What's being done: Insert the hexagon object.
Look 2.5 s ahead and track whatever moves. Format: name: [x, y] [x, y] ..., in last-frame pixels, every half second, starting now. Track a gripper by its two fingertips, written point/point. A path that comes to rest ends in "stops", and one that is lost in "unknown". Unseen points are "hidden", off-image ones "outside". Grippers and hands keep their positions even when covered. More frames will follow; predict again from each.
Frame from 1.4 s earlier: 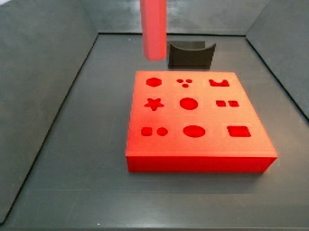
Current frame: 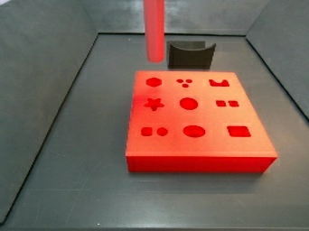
red hexagonal peg: [154, 14] [157, 24] [158, 33] [155, 41] [156, 49] [156, 63]
gripper: outside [165, 14]/[144, 11] [168, 18]/[149, 15] [165, 27]/[147, 23] [166, 35]/[148, 31] [167, 48]/[150, 43]

